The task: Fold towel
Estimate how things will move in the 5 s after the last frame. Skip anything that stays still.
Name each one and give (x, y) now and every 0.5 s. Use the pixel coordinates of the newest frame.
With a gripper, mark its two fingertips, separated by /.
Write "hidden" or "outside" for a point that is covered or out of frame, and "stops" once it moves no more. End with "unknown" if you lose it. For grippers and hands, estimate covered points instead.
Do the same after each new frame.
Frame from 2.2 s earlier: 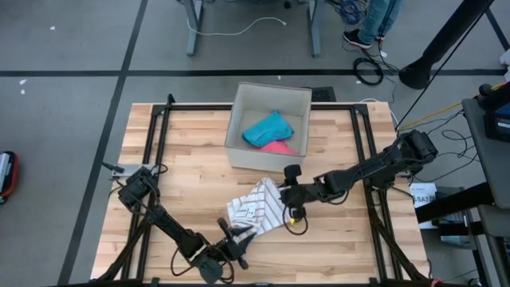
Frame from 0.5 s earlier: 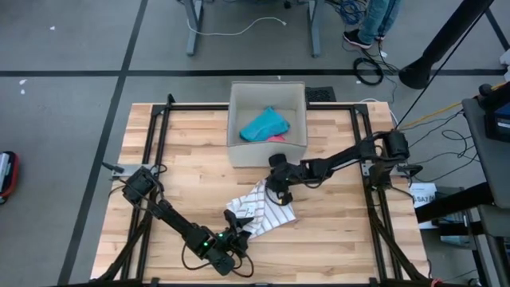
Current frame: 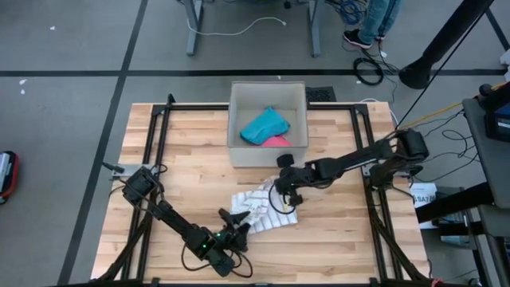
white striped towel: (265, 209) (274, 214) (284, 226) (290, 237) (291, 236) (290, 235) (288, 234) (288, 234) (291, 230) (296, 224) (293, 222)
robot's left gripper: (251, 212)/(254, 220) (248, 204)/(253, 210) (248, 193)/(254, 199) (258, 187)/(263, 194) (262, 184)/(267, 191) (263, 179)/(269, 186) (262, 173)/(268, 180) (262, 172)/(268, 179) (262, 174)/(267, 180) (269, 189)/(272, 197) (272, 198)/(274, 207)
robot's right gripper: (275, 182)/(275, 182) (294, 200)/(294, 200) (292, 235)/(291, 234) (302, 246)/(302, 246) (314, 243)/(312, 238) (317, 230)/(316, 224) (323, 232)/(322, 226) (292, 254)/(290, 248) (292, 208)/(292, 203) (297, 223)/(296, 218) (310, 249)/(306, 241)

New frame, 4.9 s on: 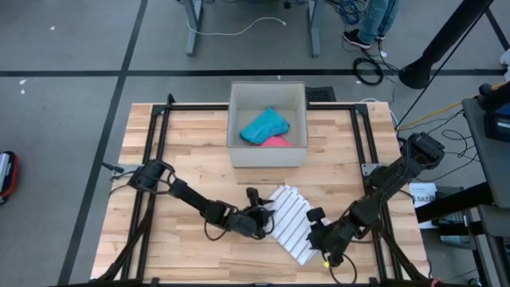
white striped towel: (293, 223) (291, 219) (288, 215) (285, 210) (285, 210) (286, 209) (286, 209) (281, 208) (276, 207) stops
robot's left gripper: (274, 201)/(276, 210) (271, 199)/(272, 207) (272, 222)/(270, 231) (270, 221)/(269, 230) (269, 227)/(266, 237) (275, 215)/(273, 227) (279, 206)/(278, 218) stops
robot's right gripper: (310, 247)/(307, 240) (309, 254)/(305, 241) (312, 242)/(309, 232) (315, 227)/(313, 218) (305, 247)/(301, 231) (303, 239)/(301, 225) (312, 238)/(311, 228) (312, 232)/(312, 231) (289, 219)/(289, 219) (274, 225)/(272, 219) (298, 217)/(299, 206)

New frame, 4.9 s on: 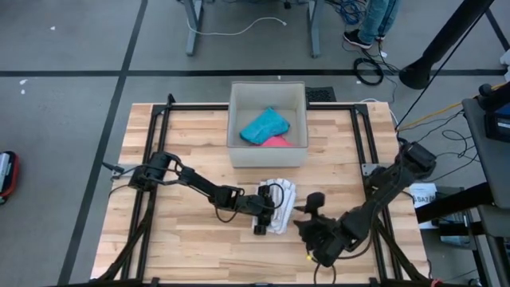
robot's left gripper: (278, 208)/(277, 220) (279, 208)/(278, 220) (273, 202)/(271, 214) (250, 193)/(250, 204) (253, 196)/(253, 207) (250, 192)/(251, 204) (266, 206)/(265, 219) (264, 202)/(263, 214) stops
robot's right gripper: (292, 220)/(293, 208) (291, 213)/(293, 204) (284, 211)/(285, 204) (279, 214)/(279, 207) (271, 216)/(270, 208) (270, 220)/(269, 212) (271, 219)/(270, 211) (276, 217)/(275, 210) (281, 241)/(277, 232) (277, 243)/(271, 228) (274, 227)/(273, 220)

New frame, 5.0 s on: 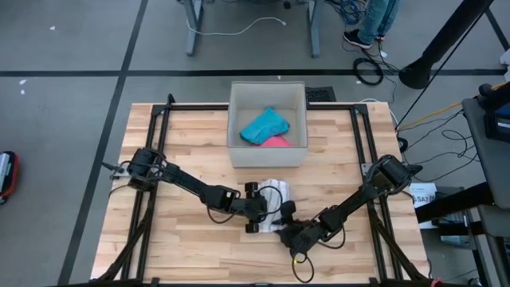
white striped towel: (272, 206) (272, 205) (276, 190) (281, 147) (277, 109) (268, 118) (268, 139) (269, 140) stops
robot's left gripper: (266, 202)/(267, 214) (268, 200)/(268, 213) (256, 188)/(258, 201) (254, 197)/(256, 211) (254, 201)/(255, 215) (254, 201)/(255, 214) (254, 201)/(255, 214) (255, 197)/(256, 211) (254, 191)/(257, 204) (253, 183)/(256, 195) (264, 159)/(267, 173)
robot's right gripper: (274, 227)/(273, 220) (276, 222)/(276, 221) (283, 211)/(283, 209) (294, 153)/(294, 151) (282, 108)/(283, 107) (268, 99)/(268, 98) (274, 140)/(274, 127) (276, 135)/(276, 122) (295, 180)/(290, 166) (322, 190)/(317, 175) (325, 204)/(320, 189)

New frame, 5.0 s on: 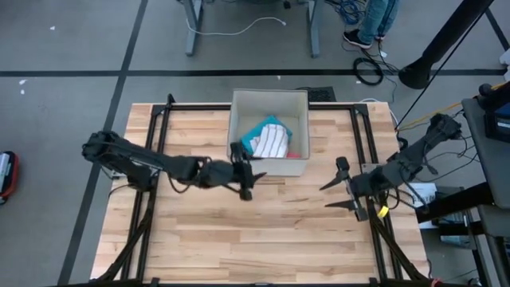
robot's left gripper: (264, 159)/(267, 173) (233, 146)/(237, 159) (218, 157)/(221, 169) stops
robot's right gripper: (325, 204)/(320, 189) (325, 203)/(321, 189) (332, 181)/(331, 167) (331, 171)/(331, 159) (324, 165)/(326, 156) (324, 168)/(324, 159) stops

